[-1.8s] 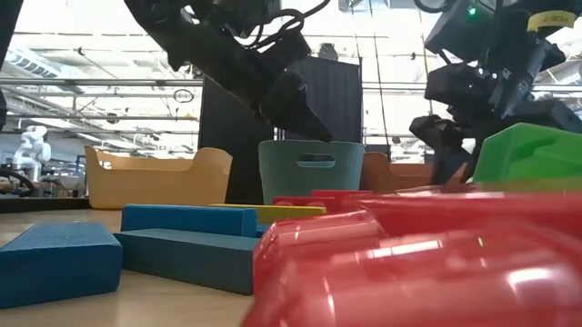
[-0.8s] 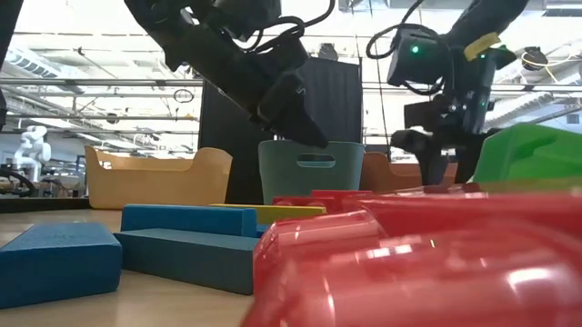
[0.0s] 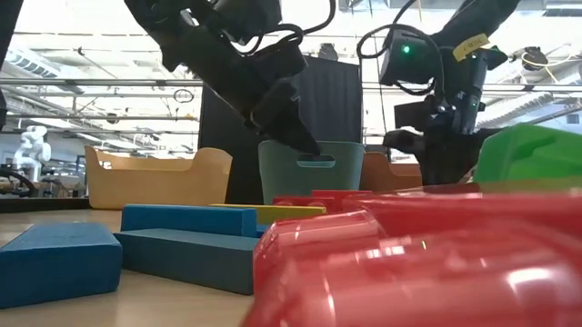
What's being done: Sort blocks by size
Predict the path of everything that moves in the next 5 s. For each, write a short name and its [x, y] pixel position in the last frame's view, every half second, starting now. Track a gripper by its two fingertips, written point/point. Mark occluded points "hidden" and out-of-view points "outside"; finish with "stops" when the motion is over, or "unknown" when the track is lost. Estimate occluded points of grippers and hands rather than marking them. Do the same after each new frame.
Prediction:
red plastic block: hidden hidden [314, 147] [311, 160] hidden hidden hidden hidden hidden hidden hidden
robot's left gripper: [308, 151]/[317, 154] [298, 116]/[305, 114] [276, 120]/[282, 124] [263, 137]/[269, 145] [250, 135]/[256, 140] [245, 134]/[247, 134] [259, 119]/[256, 114] [265, 138]/[260, 136] [273, 148]/[266, 146] stops
robot's right gripper: [433, 205]/[431, 204] [353, 119]/[352, 119] [309, 133]/[309, 133] [289, 159]/[289, 159] [288, 178]/[290, 178] [292, 154]/[296, 154] [313, 98]/[312, 101] [345, 91]/[337, 97] [374, 167]/[357, 168] [373, 217]/[358, 212] [369, 207]/[359, 204]

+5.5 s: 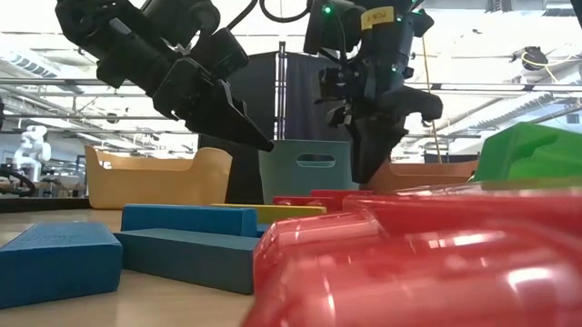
red plastic block: hidden hidden hidden hidden hidden hidden [353, 174] [317, 125] hidden hidden hidden
robot's left gripper: [272, 149]/[266, 146] [272, 149]/[266, 146] [273, 149]/[266, 146] [272, 149]/[266, 146] [272, 149]/[265, 146] [272, 150]/[265, 147] [272, 150]/[265, 147] [273, 148]/[266, 145] [272, 150]/[269, 149] [275, 148]/[280, 147] [268, 156]/[275, 155]
robot's right gripper: [362, 182]/[359, 181] [360, 189]/[348, 186] [355, 201]/[346, 199] [351, 212]/[346, 210] [357, 202]/[348, 200] [354, 206]/[350, 205] [355, 171]/[351, 170] [316, 99]/[315, 99] [305, 152]/[306, 152] [301, 157]/[304, 157] [315, 121]/[321, 123]

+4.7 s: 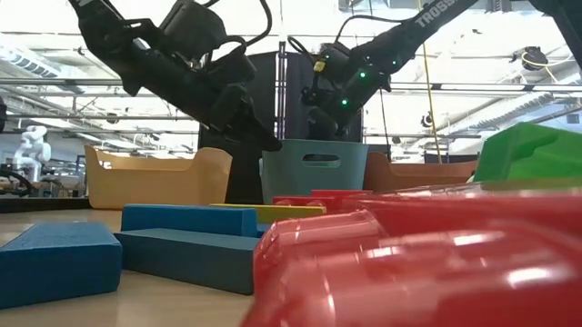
robot's left gripper: [274, 149]/[280, 148] [261, 161]/[270, 161] [265, 156]/[274, 155] [274, 146]/[283, 143] [275, 144]/[284, 141] [275, 145]/[283, 141] [275, 145]/[283, 141] [272, 149]/[278, 146] stops
robot's right gripper: [300, 156]/[305, 156] [342, 103]/[346, 107] [391, 125]/[390, 133] [397, 179]/[403, 185] [392, 204]/[400, 207] [408, 211]/[414, 212] [436, 189]/[443, 191] [438, 189]/[453, 195] [421, 196]/[456, 205] [428, 227]/[458, 230] [449, 226]/[462, 227]

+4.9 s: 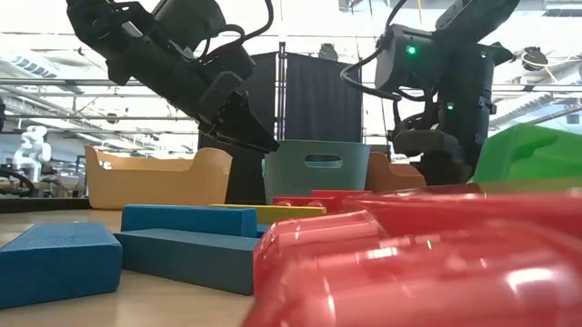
green plastic block: hidden hidden [346, 96] [312, 137] [317, 160] hidden hidden hidden hidden hidden hidden
robot's right gripper: [446, 231]/[463, 231] [404, 153]/[419, 162] [331, 102]/[343, 111] [300, 137]/[310, 144] [296, 160]/[305, 165] [291, 156]/[302, 161] [294, 125]/[305, 130] [304, 100]/[312, 104] [305, 80]/[311, 83] [327, 112]/[333, 112] [343, 135]/[343, 141]

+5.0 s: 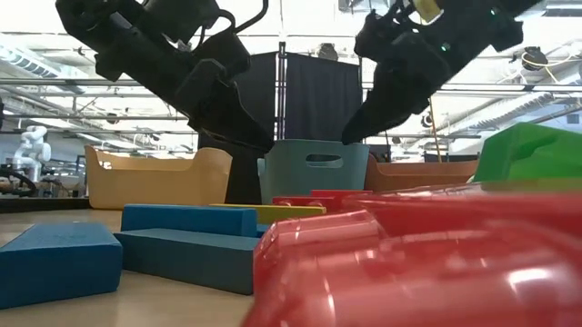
red plastic block: [341, 205] [341, 205] [341, 205] [336, 198] [323, 169] [307, 124] [308, 132] [313, 155] hidden hidden hidden
robot's left gripper: [270, 151]/[271, 147] [270, 151]/[271, 147] [270, 150]/[271, 147] [268, 152]/[270, 148] [264, 153]/[263, 149] [269, 144]/[271, 141] [269, 144]/[272, 141] [264, 151]/[266, 151] [280, 139]/[284, 136] [308, 160]/[315, 158] [298, 167]/[309, 165]
robot's right gripper: [343, 135]/[343, 141] [336, 182]/[333, 182] [335, 202]/[336, 198] [336, 202]/[337, 200] [314, 145]/[316, 147] [298, 109]/[303, 113] [291, 128]/[297, 131] [286, 162]/[293, 164] [283, 153]/[292, 156] [322, 105]/[330, 107] [374, 117]/[382, 117]

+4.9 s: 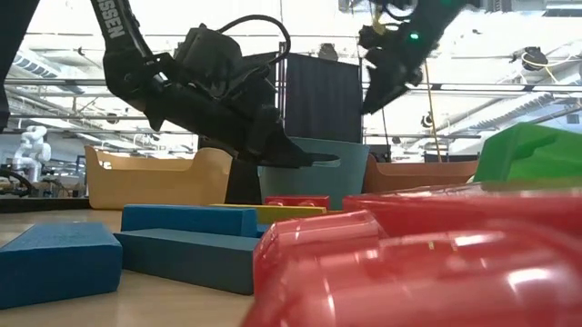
red plastic block: [297, 208] [297, 208] [297, 208] [296, 208] [293, 206] [289, 201] [293, 126] [308, 111] [311, 130] [307, 156] hidden
robot's left gripper: [299, 166]/[310, 165] [296, 163]/[309, 160] [290, 151]/[298, 149] [265, 136]/[259, 136] [259, 140]/[249, 142] [260, 139]/[251, 141] [257, 143]/[248, 146] [266, 135]/[261, 136] [268, 141]/[267, 141] [257, 157]/[255, 159] [259, 152]/[259, 155]
robot's right gripper: [362, 113]/[370, 112] [386, 124]/[389, 130] [340, 156]/[343, 161] [295, 188]/[301, 187] [291, 214]/[299, 209] [293, 212]/[298, 209] [292, 131]/[297, 133] [301, 107]/[307, 113] [299, 133]/[305, 137] [294, 160]/[302, 163] [298, 153]/[307, 156]

